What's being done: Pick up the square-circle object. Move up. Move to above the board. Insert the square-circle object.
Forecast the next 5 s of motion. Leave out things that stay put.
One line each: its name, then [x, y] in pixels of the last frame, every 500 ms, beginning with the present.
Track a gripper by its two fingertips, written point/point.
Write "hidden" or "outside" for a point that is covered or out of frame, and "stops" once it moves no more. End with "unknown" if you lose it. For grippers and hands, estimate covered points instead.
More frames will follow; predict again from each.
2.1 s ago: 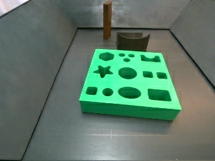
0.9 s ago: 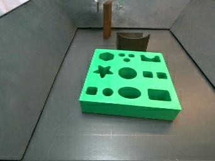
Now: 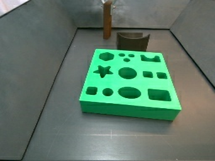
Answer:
brown square-circle peg: [107, 20] [107, 20] [106, 20] [105, 9] [95, 2] [88, 0] hidden [92, 0] [96, 0] [99, 0] [102, 0]
gripper: [113, 15]/[105, 14] [112, 15]/[104, 14] [112, 15]/[104, 14] [111, 3]/[103, 2] outside outside outside outside outside outside outside

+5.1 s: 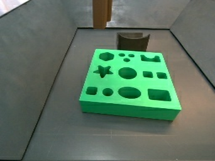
brown square-circle peg: [102, 0] [101, 6] [101, 15] [100, 27] [98, 45] [101, 60] [102, 64] [101, 67] [100, 64] [100, 66] [99, 78]
gripper: outside outside [109, 0]/outside [104, 19]/[101, 13] [98, 41]/[100, 33] [103, 59]/[107, 50] [101, 59]/[105, 50] [100, 66]/[105, 55] [99, 61]/[103, 51] [101, 62]/[104, 52] [100, 77]/[103, 67]

